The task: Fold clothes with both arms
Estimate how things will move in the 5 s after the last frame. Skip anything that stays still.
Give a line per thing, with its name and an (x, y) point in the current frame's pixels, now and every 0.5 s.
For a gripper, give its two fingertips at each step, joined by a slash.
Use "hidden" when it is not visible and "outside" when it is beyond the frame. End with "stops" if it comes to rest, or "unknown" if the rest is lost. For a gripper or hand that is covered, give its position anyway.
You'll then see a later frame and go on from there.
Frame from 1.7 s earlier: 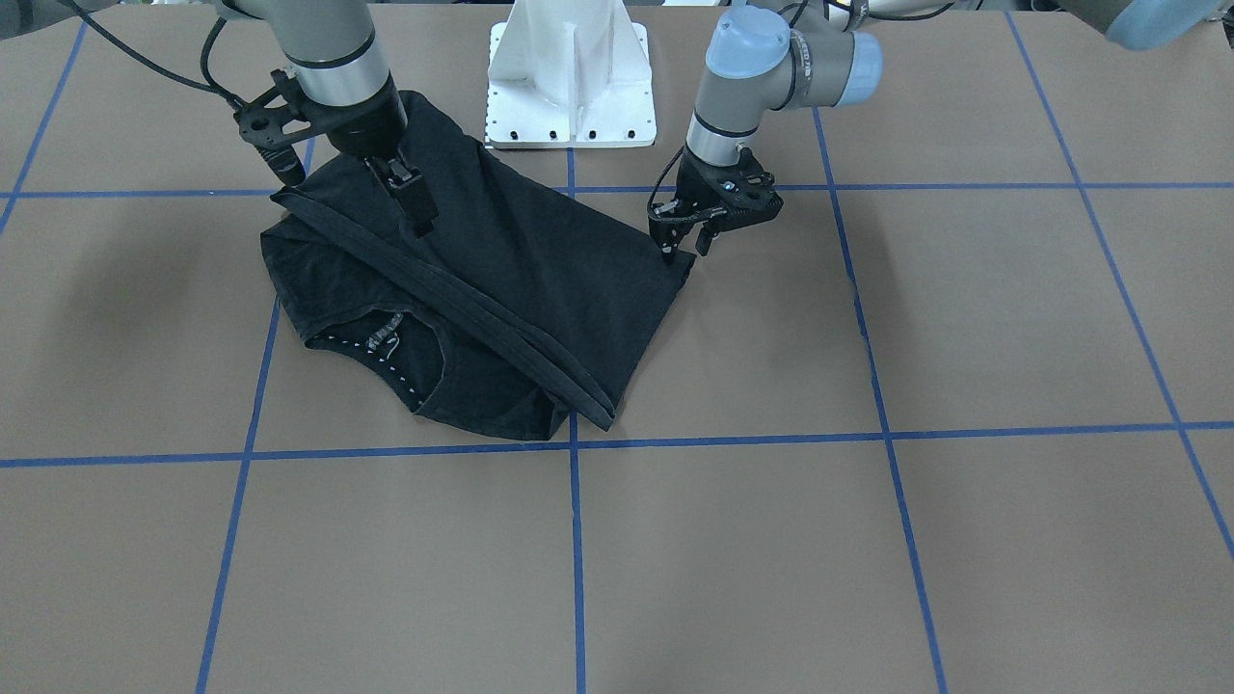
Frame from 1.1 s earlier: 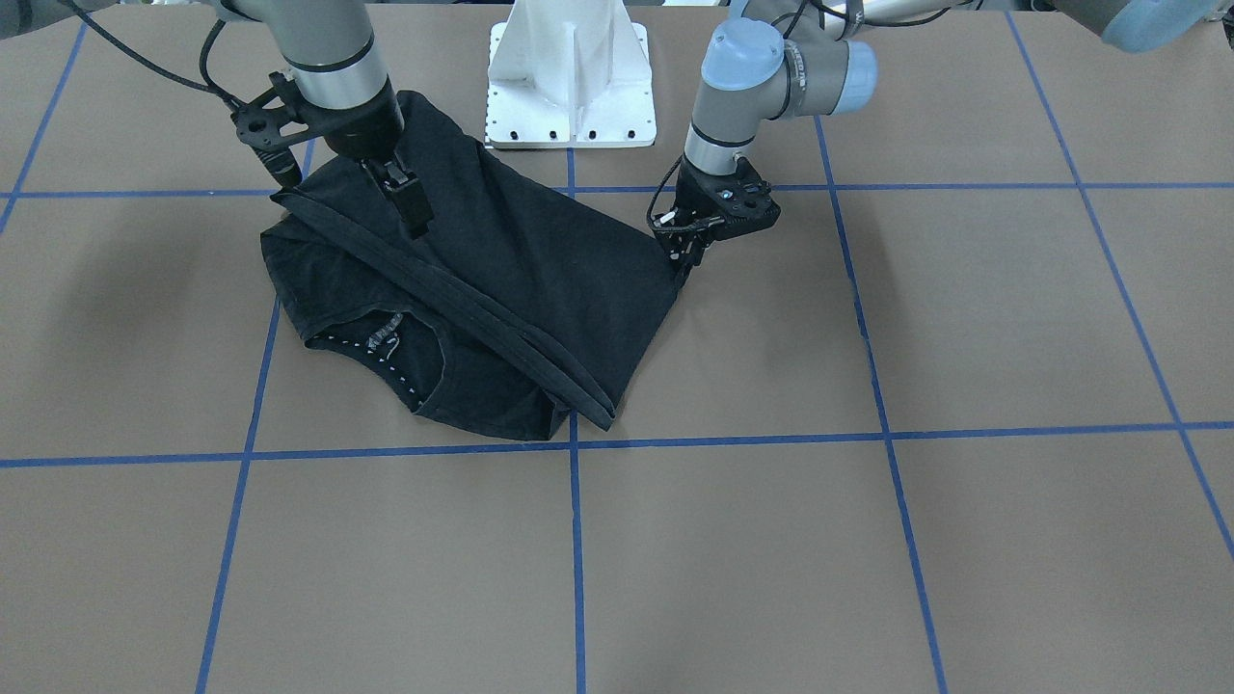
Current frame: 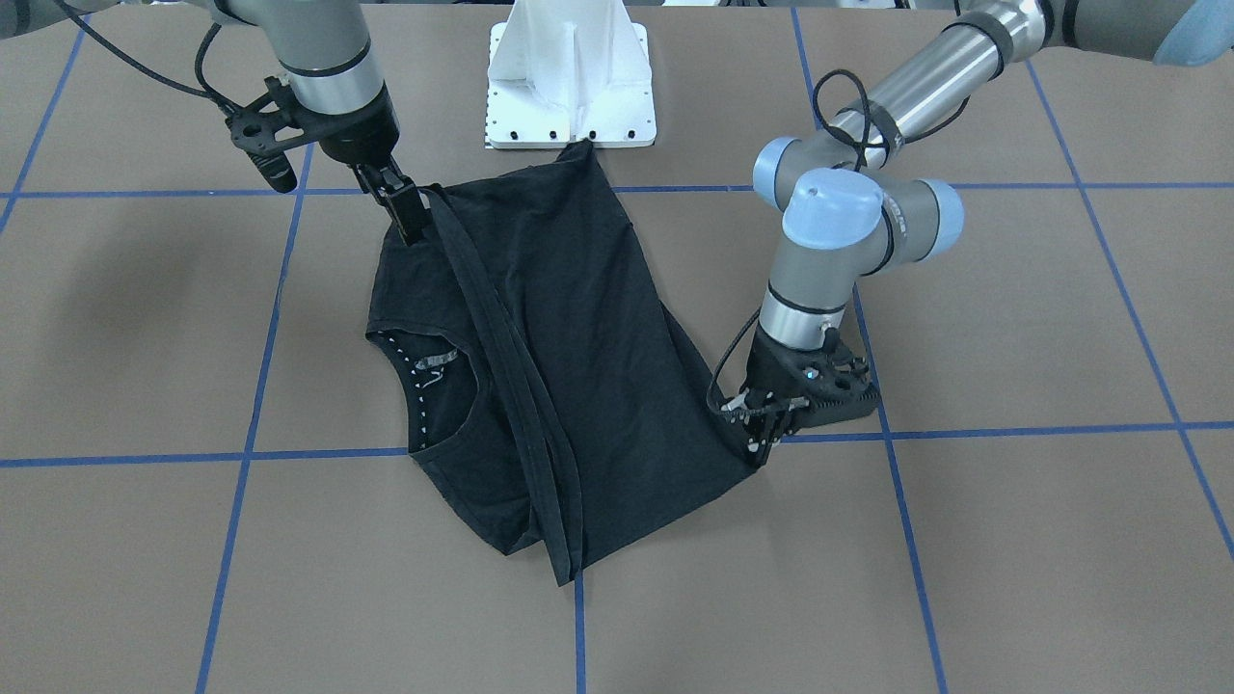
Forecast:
black T-shirt: (546, 364) (573, 423) (577, 432) (577, 432) (577, 432) (577, 432) (577, 432) (577, 432) (574, 425) (568, 413) (563, 401)
robot's left gripper: (753, 463)/(752, 463) (738, 594)/(736, 594) (758, 591)/(705, 594) (842, 432)/(769, 426) (896, 354)/(828, 345) (911, 349)/(845, 343) stops
robot's right gripper: (414, 241)/(374, 193) (415, 242)/(373, 196) (471, 251)/(422, 210) (522, 211)/(455, 200) (528, 200)/(468, 219) (558, 202)/(506, 225) (551, 210)/(519, 224) (546, 214)/(516, 228) (536, 219)/(512, 229) (510, 221)/(509, 221) (468, 199)/(467, 200)

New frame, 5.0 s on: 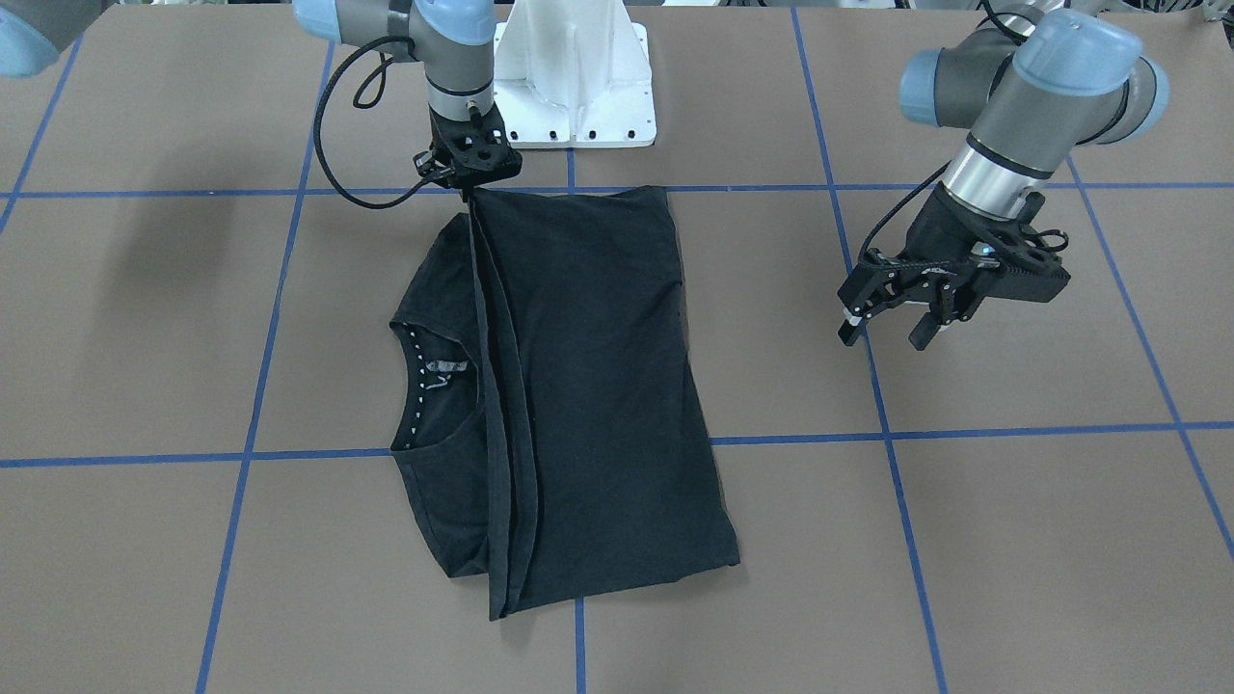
black T-shirt: (563, 401) (558, 392) (554, 382) (550, 374) (550, 374) (550, 374) (548, 372) (543, 365) (537, 359) stops
robot's right gripper: (468, 199)/(467, 200) (460, 173)/(456, 173) (476, 172)/(430, 174) (515, 220)/(455, 224) (485, 232)/(473, 233) (490, 228)/(473, 230) (490, 227)/(470, 229) (477, 229)/(477, 229) (445, 206)/(445, 206) (438, 196)/(437, 195) (459, 200)/(416, 189)

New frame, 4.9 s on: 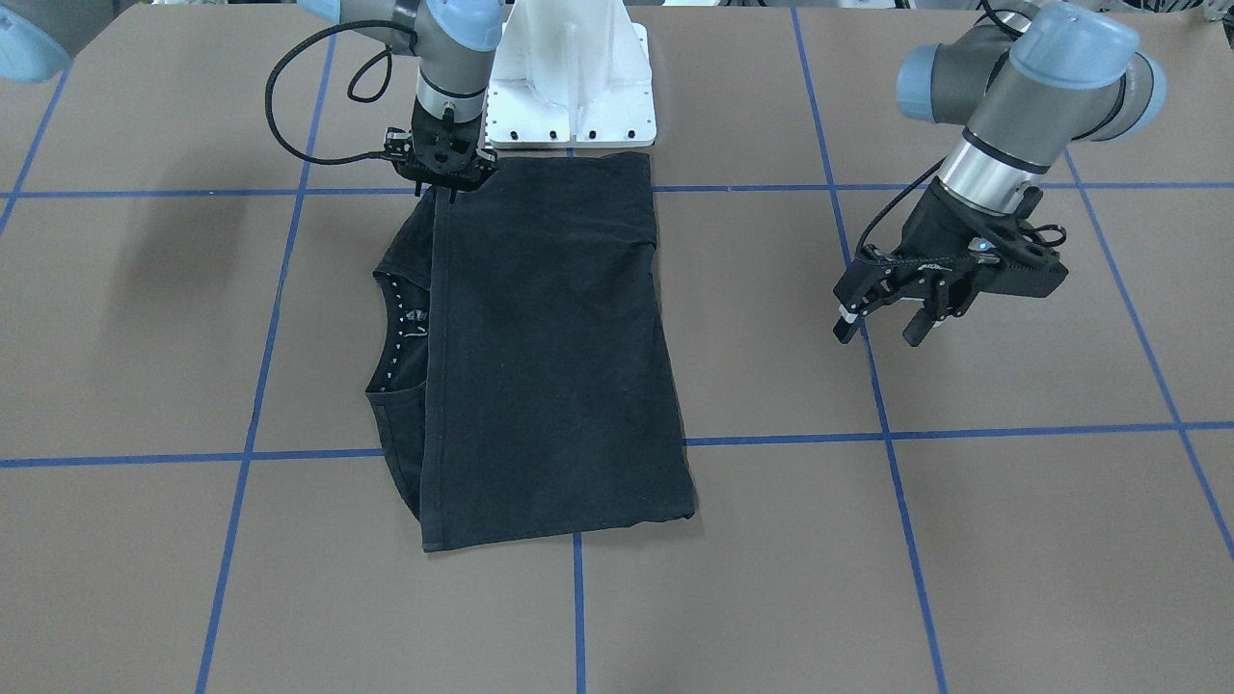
robot's left gripper: (905, 344)/(840, 340) (904, 344)/(840, 340) (904, 344)/(839, 340) (903, 344)/(839, 340) (904, 344)/(839, 339) (904, 344)/(839, 339) (904, 344)/(839, 339) (907, 340)/(842, 335) (901, 335)/(838, 332) (841, 293)/(790, 291) (755, 239)/(715, 241)
robot's right gripper: (449, 200)/(421, 194) (480, 209)/(428, 179) (462, 222)/(430, 186) (449, 224)/(426, 189) (450, 213)/(427, 179) (451, 208)/(427, 175) (449, 206)/(432, 182) (446, 203)/(439, 194) (443, 198)/(442, 197) (442, 187)/(441, 187) (433, 185)/(433, 184)

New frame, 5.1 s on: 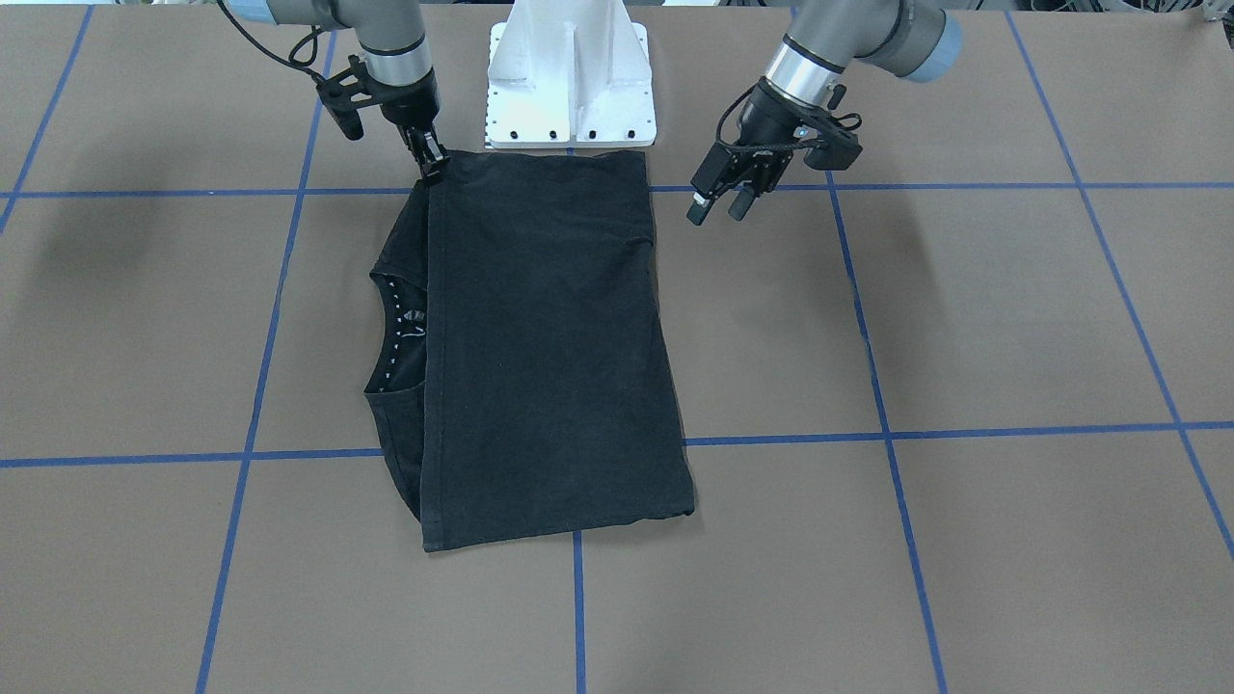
black T-shirt: (534, 355) (534, 355) (534, 355) (534, 355) (534, 355) (534, 353) (534, 350) (534, 351) (536, 381) (537, 411) (537, 433)
robot's left gripper: (732, 222)/(693, 224) (681, 179)/(645, 181) (665, 163)/(631, 165) (651, 166)/(618, 169) (649, 169)/(620, 171) (635, 170)/(631, 171) (629, 155)/(628, 155) (629, 139)/(628, 139) (655, 204)/(654, 204) (667, 332)/(666, 332) (713, 489)/(700, 493)
robot's right gripper: (433, 185)/(432, 185) (433, 185)/(433, 184) (435, 183)/(435, 183) (435, 184)/(435, 183) (436, 183)/(436, 183) (435, 184)/(435, 184) (432, 183)/(432, 183) (421, 181)/(421, 181) (416, 229)/(415, 228) (407, 341)/(407, 340) (401, 487)/(396, 480)

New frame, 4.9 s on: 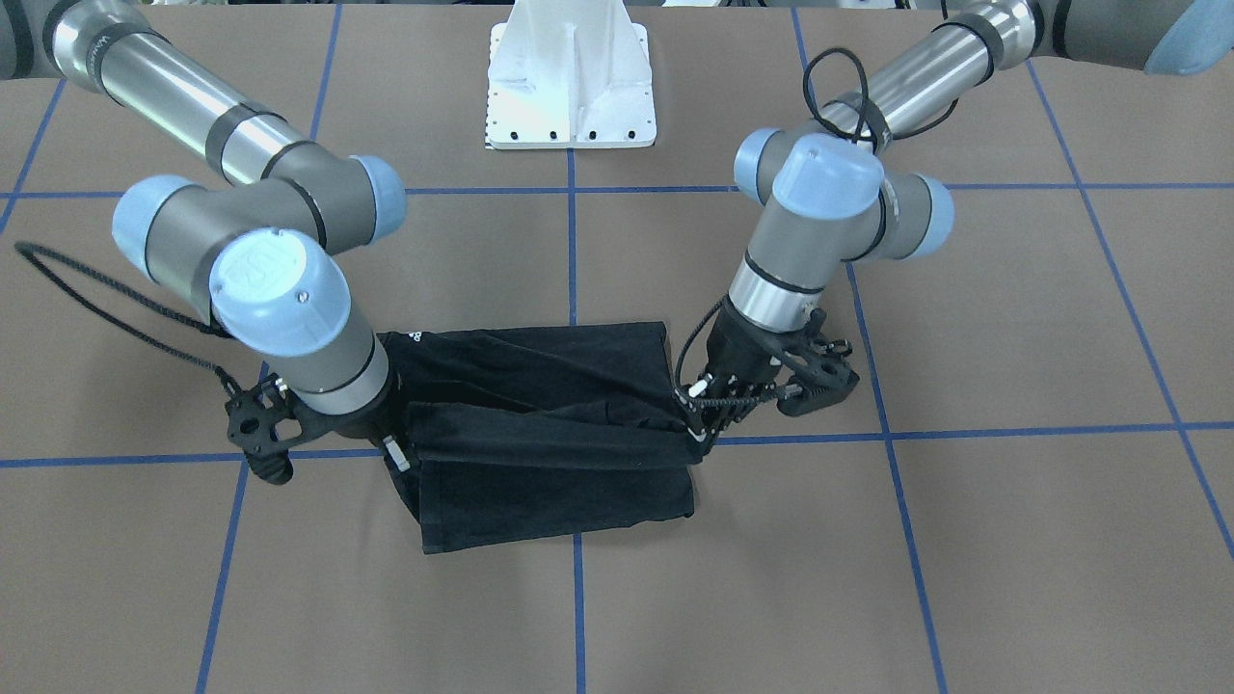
robot's left gripper: (696, 450)/(692, 451) (751, 519)/(706, 535) (766, 507)/(701, 518) (825, 469)/(754, 461) (879, 422)/(808, 410) (890, 413)/(821, 402) (897, 411)/(828, 401) (901, 407)/(832, 397) (915, 401)/(844, 388) (1025, 390)/(947, 370) (1190, 359)/(1103, 334)
robot's right gripper: (403, 447)/(402, 445) (419, 536)/(391, 499) (422, 552)/(375, 495) (496, 484)/(443, 440) (561, 435)/(508, 408) (567, 440)/(563, 438) (579, 500)/(579, 500) (576, 544)/(576, 544) (520, 568)/(520, 568) (252, 489)/(252, 489) (16, 395)/(13, 394)

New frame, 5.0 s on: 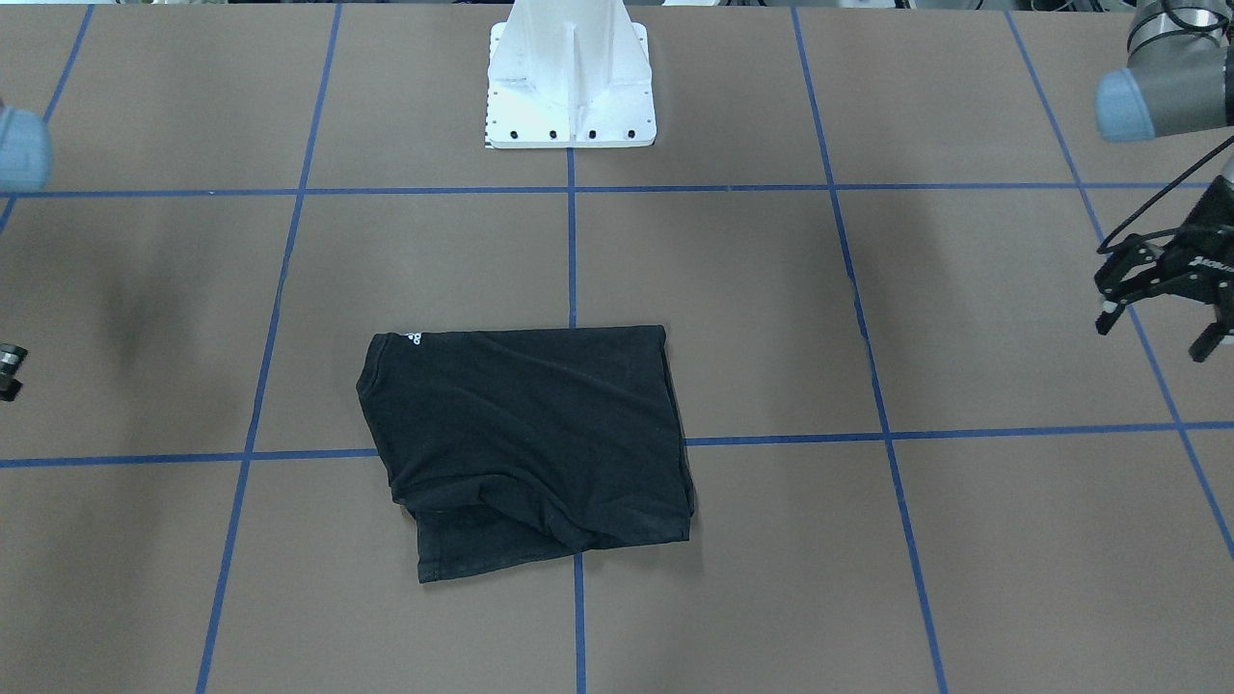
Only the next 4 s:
robot's left gripper: (1190, 359)/(1103, 334) outside/(1211, 286) outside outside outside stops
robot's right gripper: (16, 395)/(13, 394) outside outside outside outside outside outside outside outside

